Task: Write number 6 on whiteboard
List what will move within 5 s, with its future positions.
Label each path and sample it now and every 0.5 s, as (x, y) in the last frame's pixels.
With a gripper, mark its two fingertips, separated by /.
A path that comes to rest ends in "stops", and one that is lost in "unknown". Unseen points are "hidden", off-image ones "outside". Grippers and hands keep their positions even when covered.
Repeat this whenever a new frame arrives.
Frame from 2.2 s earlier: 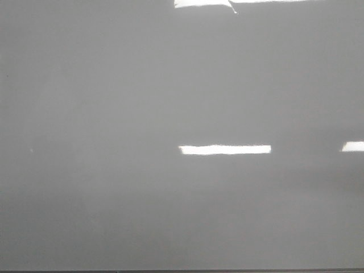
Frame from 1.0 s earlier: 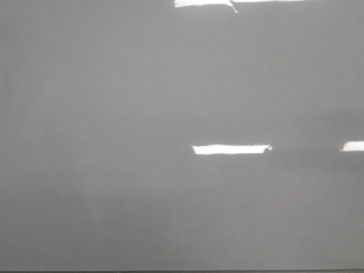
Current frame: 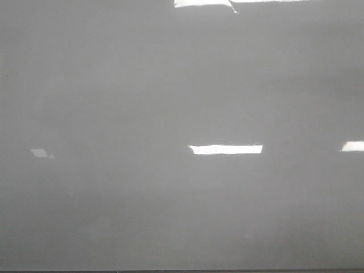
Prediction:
white marker with black cap and red magnet: hidden hidden hidden hidden hidden hidden hidden hidden (139, 66) (195, 82) (199, 84)
left gripper: outside outside outside outside outside outside outside outside (104, 121)/(117, 106) (149, 146)/(165, 129) (154, 149)/(170, 132)
right gripper: outside outside outside outside outside outside outside outside outside (278, 94)/(258, 57) (236, 85)/(219, 57)

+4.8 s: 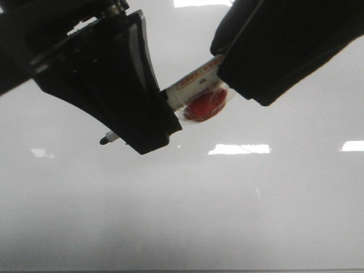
white marker with black cap and red magnet: (200, 83) (198, 85) (284, 68) (357, 15) (327, 26) (304, 8) (293, 30) (285, 75) (284, 50) (321, 35) (322, 38)
left gripper: (155, 147)/(171, 131) (152, 151)/(169, 134) (100, 71)/(117, 51) outside outside outside outside outside outside (134, 67)/(148, 43) (276, 96)/(296, 70)
right gripper: (238, 90)/(221, 57) (233, 79)/(217, 58) (300, 72)/(283, 55) outside (348, 28)/(344, 13) (322, 10)/(318, 1) (307, 32)/(303, 20) (299, 80)/(293, 68) (308, 54)/(300, 38) (363, 33)/(351, 8) (363, 35)/(353, 11)

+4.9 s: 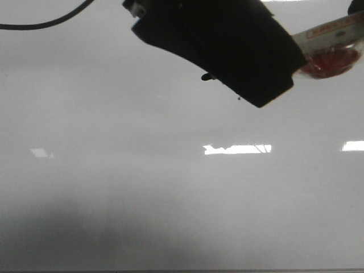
white marker with black cap and red magnet: (322, 38) (322, 38) (324, 35) (165, 24) hidden hidden hidden hidden hidden hidden hidden
left gripper: (276, 96)/(296, 69) (277, 98)/(295, 74) (277, 93)/(295, 71) (138, 58)/(142, 46) outside outside outside outside outside outside outside

